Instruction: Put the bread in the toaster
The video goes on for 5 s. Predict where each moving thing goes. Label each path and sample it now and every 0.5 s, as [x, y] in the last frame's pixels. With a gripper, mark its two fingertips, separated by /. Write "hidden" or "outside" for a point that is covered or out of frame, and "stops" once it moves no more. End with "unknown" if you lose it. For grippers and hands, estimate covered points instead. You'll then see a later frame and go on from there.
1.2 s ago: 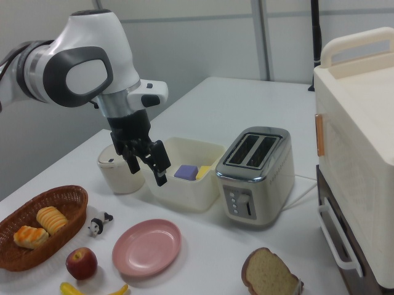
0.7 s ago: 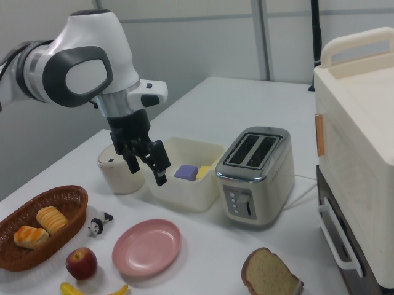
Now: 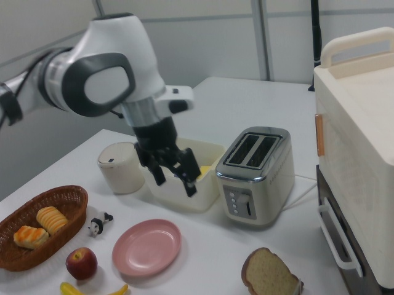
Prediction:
slice of bread: [272, 280] [272, 280] [272, 280] [272, 280] [272, 280] [273, 281] [275, 272] [274, 248] [261, 197] [248, 146] [237, 111]
gripper: [192, 194]/[164, 184] [232, 217]/[202, 211] [255, 244]/[225, 240] [266, 263]/[243, 260] [265, 265]/[244, 263] [263, 270]/[248, 268] [259, 267]/[256, 267] [260, 232]/[257, 232] [241, 172]/[238, 172] [228, 114]/[226, 114] [220, 108]/[218, 108]

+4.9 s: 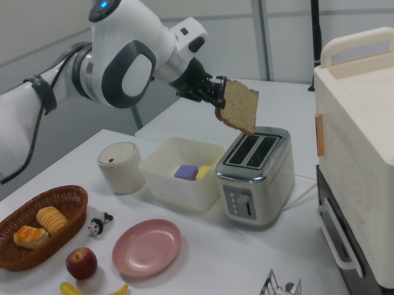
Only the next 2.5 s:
slice of bread: [238, 107] [237, 122] [236, 137] [237, 144] [240, 147] [242, 150]
gripper: [223, 105]/[220, 105] [216, 115]/[214, 115] [222, 135]/[219, 135] [223, 141]/[218, 140] [224, 139]/[202, 138] [203, 146]/[177, 144]

